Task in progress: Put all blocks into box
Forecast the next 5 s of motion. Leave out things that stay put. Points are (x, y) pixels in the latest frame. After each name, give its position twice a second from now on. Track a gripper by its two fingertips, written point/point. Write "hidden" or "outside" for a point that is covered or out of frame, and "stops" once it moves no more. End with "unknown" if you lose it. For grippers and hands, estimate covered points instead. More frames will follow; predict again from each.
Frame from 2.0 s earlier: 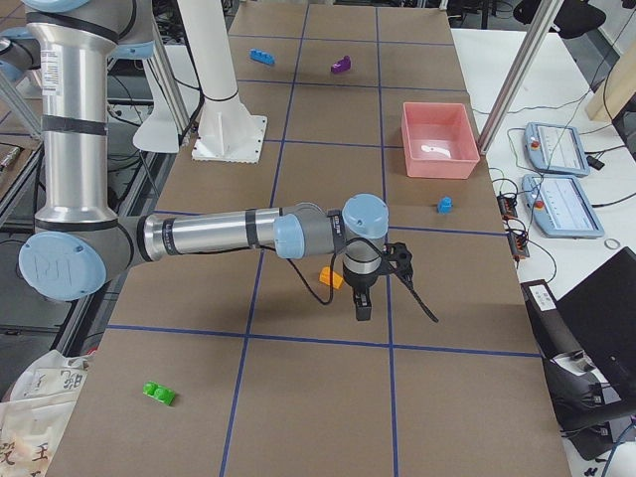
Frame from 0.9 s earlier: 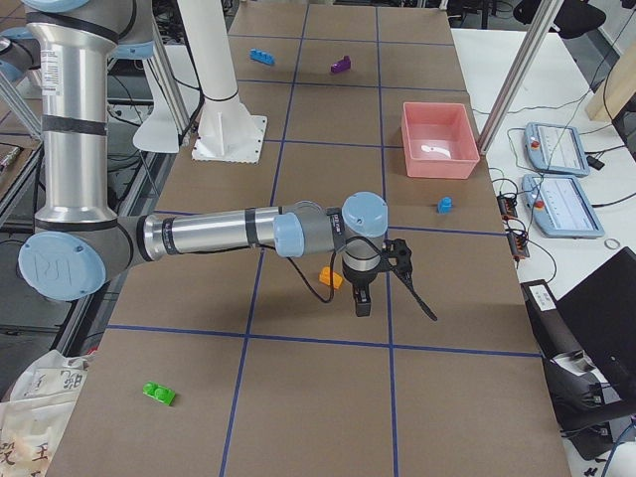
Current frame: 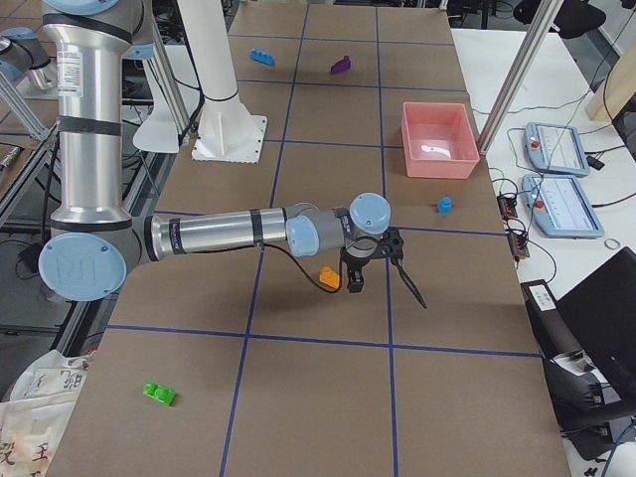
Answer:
orange block: (331, 277) (331, 277) (331, 277) (333, 273) (344, 247) (355, 222) (388, 180) (419, 146) (437, 128) (437, 125) (425, 136)
robot's left gripper: outside/(344, 5) (347, 0)/(345, 5) (347, 0)/(345, 5) (348, 1)/(345, 5) (350, 10)/(350, 14) (350, 27)/(351, 33) (339, 49)/(343, 56) (334, 61)/(338, 70) (335, 66)/(339, 74) (338, 71)/(340, 75) (343, 70)/(346, 73)
robot's right gripper: (348, 257)/(352, 287) (343, 251)/(340, 276) (339, 263)/(333, 287) (339, 262)/(331, 283) (336, 260)/(333, 269) (361, 213)/(358, 221) (395, 168)/(392, 175) (426, 134)/(423, 141) (444, 121)/(441, 128) (438, 120)/(434, 127) (433, 118)/(426, 131)

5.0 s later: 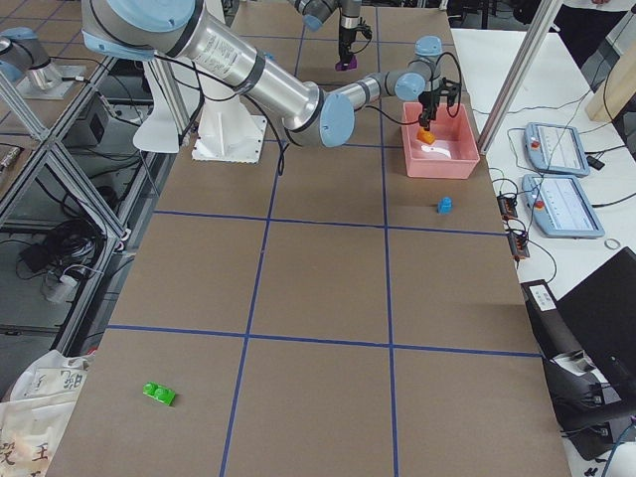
purple block: (346, 64) (378, 72) (396, 88) (411, 105) (426, 122) (430, 126) stops
small blue block: (444, 205) (444, 205) (444, 205) (444, 205) (444, 205) (445, 205) (447, 203) (445, 160) (443, 134) (439, 142) (435, 150)
robot's left gripper: (343, 69)/(345, 73) (372, 78)/(375, 81) (412, 96)/(416, 100) (431, 105)/(436, 108) (430, 98)/(443, 106) (423, 96)/(435, 103) (404, 88)/(414, 93) (372, 74)/(377, 79) (339, 64)/(339, 71) (310, 56)/(305, 66) (284, 53)/(275, 62)
robot's right gripper: (433, 119)/(426, 131) (438, 128)/(430, 147) (448, 165)/(442, 184) (451, 185)/(446, 202) (450, 195)/(445, 213) (446, 199)/(442, 217) (453, 199)/(452, 207) (458, 150)/(456, 157) (444, 126)/(440, 133) (439, 118)/(432, 131) (448, 105)/(440, 124)

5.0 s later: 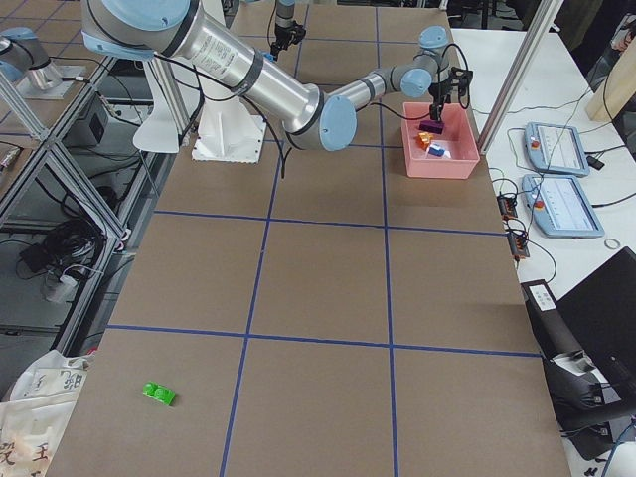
long blue block: (262, 58) (262, 58) (262, 58) (262, 58) (263, 58) (282, 64) (301, 70) (324, 77) (368, 87) (399, 98) (416, 112)
robot's left gripper: (285, 53)/(276, 62) (269, 50)/(258, 60) (263, 54)/(252, 63) (263, 55)/(253, 63) (263, 56)/(255, 63) (264, 57)/(261, 61) (283, 65)/(282, 68) (318, 78)/(317, 82) (359, 87)/(358, 90) (410, 101)/(411, 104) (438, 105)/(440, 108)
robot's right gripper: (448, 105)/(439, 124) (448, 111)/(440, 130) (449, 115)/(441, 134) (448, 116)/(440, 136) (449, 116)/(440, 136) (452, 118)/(443, 138) (442, 169)/(435, 192) (400, 243)/(395, 271) (324, 310)/(314, 341) (252, 344)/(234, 376) (215, 361)/(194, 393)

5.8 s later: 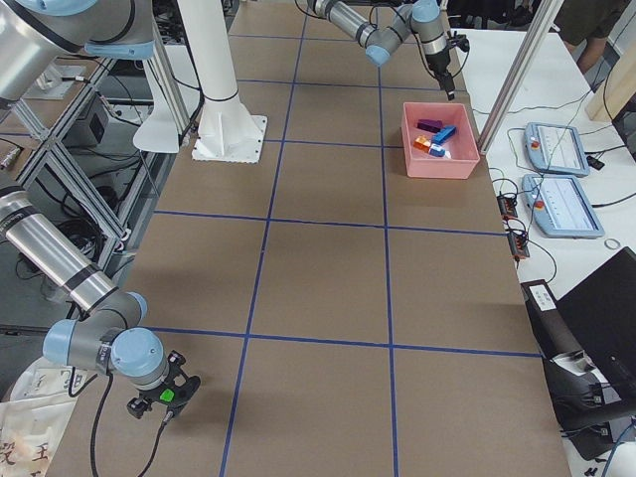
green block: (159, 394) (159, 394) (159, 395) (161, 396) (163, 396) (186, 386) (236, 364) (318, 299) (407, 220) (428, 163) (438, 130)
robot's left gripper: (441, 90)/(448, 100) (419, 70)/(420, 80) (392, 41)/(388, 52) (380, 28)/(374, 39) (375, 23)/(368, 34) (367, 18)/(360, 28) (359, 10)/(351, 19) outside/(352, 6) stops
robot's right gripper: (173, 375)/(148, 407) (170, 375)/(144, 406) (171, 375)/(145, 406) (173, 376)/(148, 407) (172, 383)/(154, 405) (173, 380)/(164, 392) (238, 351)/(232, 364) (366, 292)/(364, 304) (416, 194)/(416, 203) (439, 133)/(440, 140) (441, 120)/(440, 127)

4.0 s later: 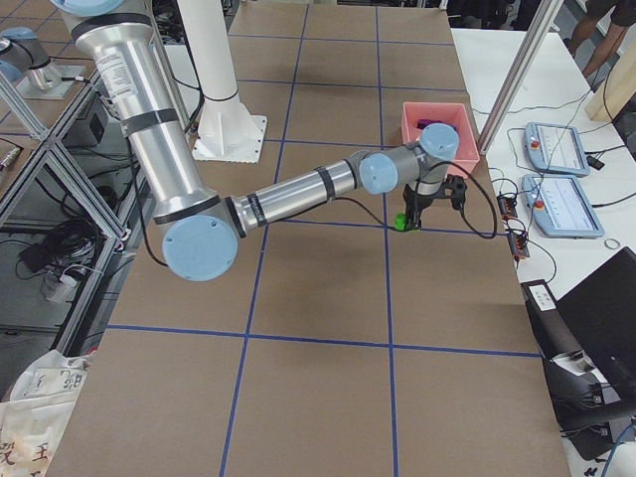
green block: (406, 223) (427, 165) (438, 129) (425, 146) hidden hidden hidden (419, 153) stops
robot's right gripper: (415, 197)/(415, 207) (439, 135)/(439, 142) (441, 120)/(440, 127) (434, 120)/(433, 138) (428, 171)/(426, 195) (373, 261)/(372, 292) (338, 299)/(335, 333) (347, 288)/(345, 321) (346, 295)/(347, 330) stops

